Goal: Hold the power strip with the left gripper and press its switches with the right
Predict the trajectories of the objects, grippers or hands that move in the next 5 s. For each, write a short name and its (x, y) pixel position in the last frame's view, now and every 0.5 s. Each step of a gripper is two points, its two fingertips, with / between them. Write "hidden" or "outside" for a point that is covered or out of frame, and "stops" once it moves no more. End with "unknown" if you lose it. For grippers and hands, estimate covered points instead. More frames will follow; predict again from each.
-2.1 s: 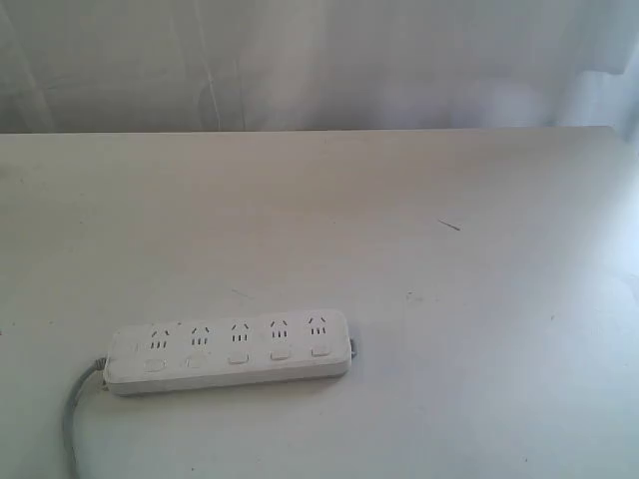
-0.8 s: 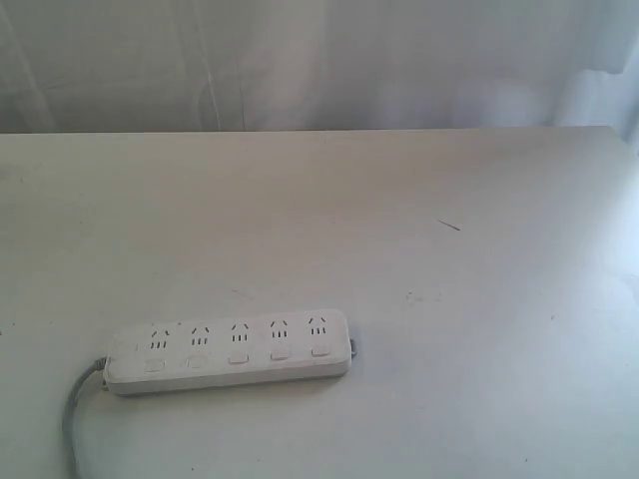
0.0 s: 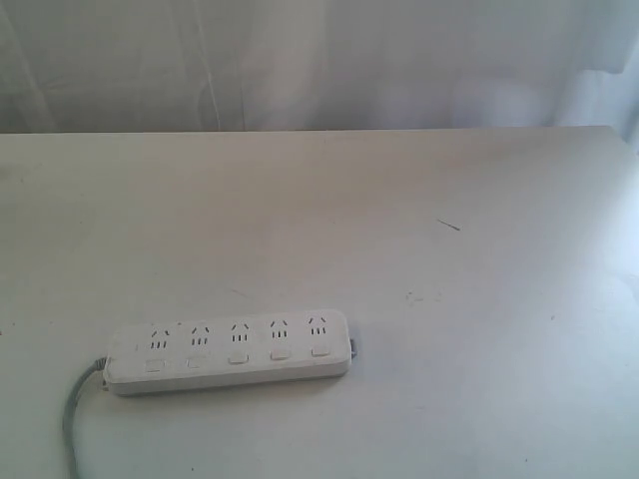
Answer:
robot's left gripper: outside outside outside outside (82, 269)/(83, 275) (132, 331)/(131, 337) (164, 227)/(164, 332) (174, 223)/(171, 344) (216, 249)/(204, 356) (215, 210)/(215, 304) (226, 240)/(220, 330)

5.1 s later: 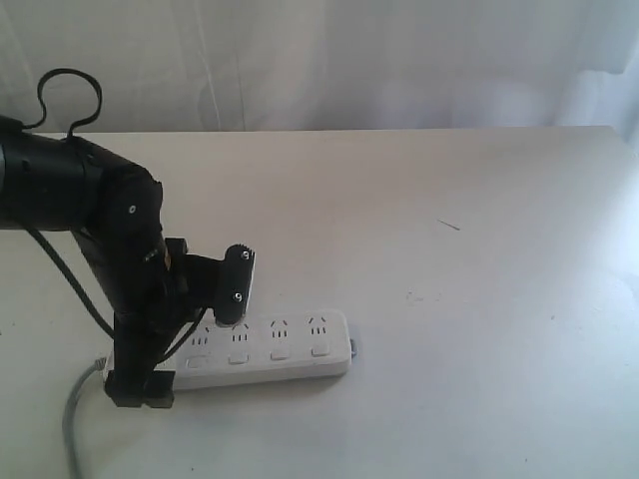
white power strip: (229, 352) (229, 353) (230, 355) (231, 355) (235, 350) (238, 346) (240, 343) (241, 341) (243, 336) (243, 335) (252, 340)
robot's left gripper: (226, 241)/(219, 331) (207, 261)/(198, 348) (194, 273)/(188, 360) (197, 274)/(206, 358) (212, 262)/(222, 328) (218, 244)/(232, 324) (202, 251)/(212, 334) (211, 255)/(224, 320) (214, 248)/(226, 314) stops

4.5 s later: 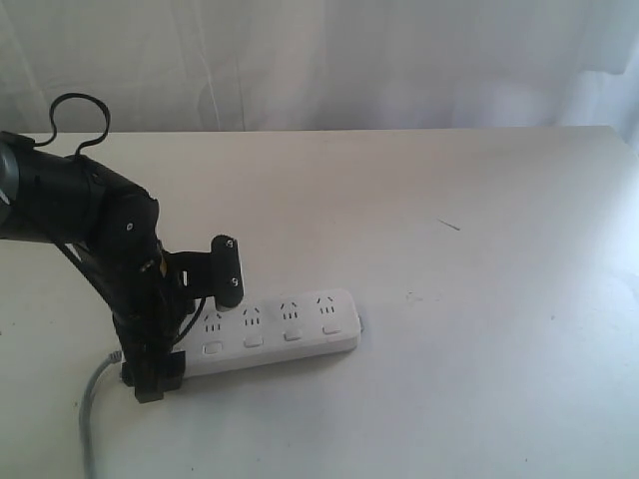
white power strip: (243, 335) (252, 340) (261, 342) (267, 342) (275, 344) (305, 375) (318, 383) (323, 384) stops
robot's left gripper: (214, 248)/(226, 314) (219, 248)/(229, 315) (230, 253)/(240, 319) (233, 256)/(246, 321) (239, 258)/(251, 323) (270, 272)/(272, 344) (284, 278)/(288, 352) (282, 296)/(289, 367) stops
robot's right gripper: outside outside outside (534, 157)/(534, 157) (431, 235)/(431, 235) (366, 312)/(366, 312) (330, 365)/(330, 365) (319, 391)/(319, 391) (324, 364)/(324, 364) (319, 386)/(319, 386) (324, 394)/(324, 394)

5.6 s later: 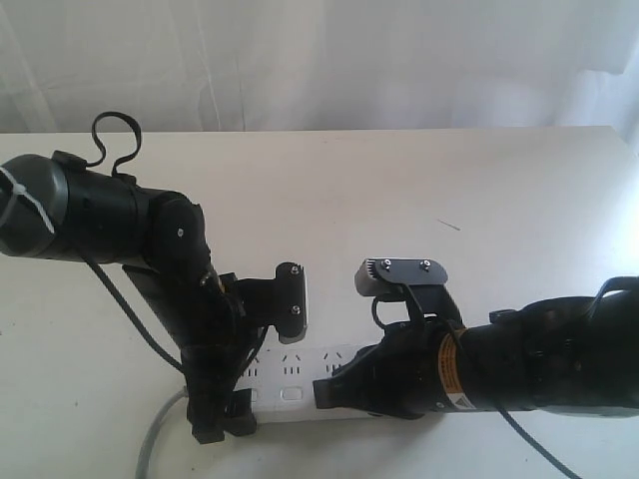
robot's right gripper: (334, 382)/(334, 382) (335, 389)/(335, 389) (328, 415)/(328, 415) (314, 410)/(314, 410) (332, 368)/(332, 368) (320, 391)/(320, 391) (337, 392)/(337, 392) (370, 342)/(370, 342) (376, 374)/(376, 374) (374, 378)/(374, 378) (373, 379)/(373, 379)

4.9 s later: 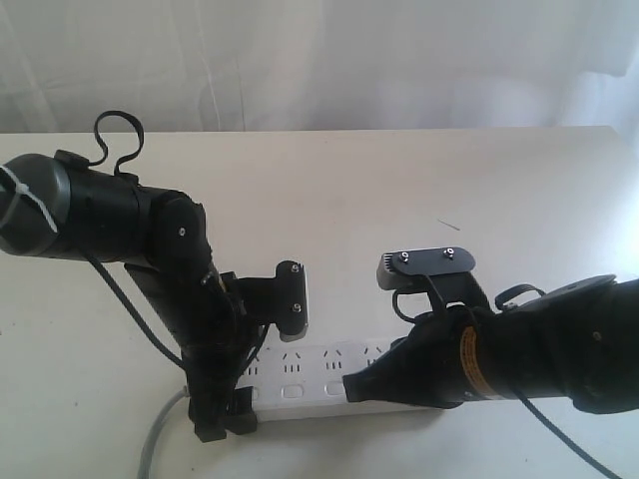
robot's right gripper: (373, 378)/(373, 378) (360, 390)/(360, 390) (378, 380)/(378, 380) (376, 380)/(376, 380) (361, 394)/(361, 394) (400, 304)/(400, 304) (412, 376)/(412, 376) (419, 411)/(419, 411) (412, 406)/(412, 406) (413, 385)/(413, 385) (413, 385)/(413, 385)

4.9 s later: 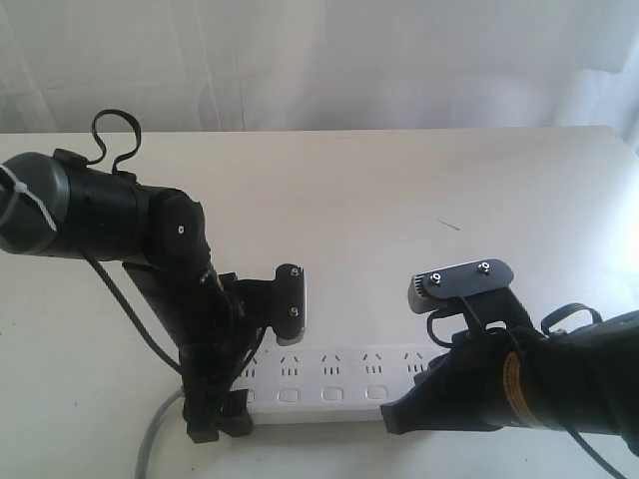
robot's left gripper: (281, 298)/(285, 370) (281, 298)/(285, 370) (281, 298)/(285, 370) (281, 298)/(285, 370) (281, 298)/(285, 370) (277, 294)/(286, 383) (279, 296)/(287, 367) stops
robot's right gripper: (413, 385)/(413, 385) (409, 390)/(409, 390) (400, 400)/(400, 400) (400, 400)/(400, 400) (412, 323)/(412, 323) (442, 263)/(442, 263) (442, 362)/(442, 362) (433, 401)/(433, 401) (407, 406)/(407, 406) (413, 393)/(413, 393) (404, 401)/(404, 401)

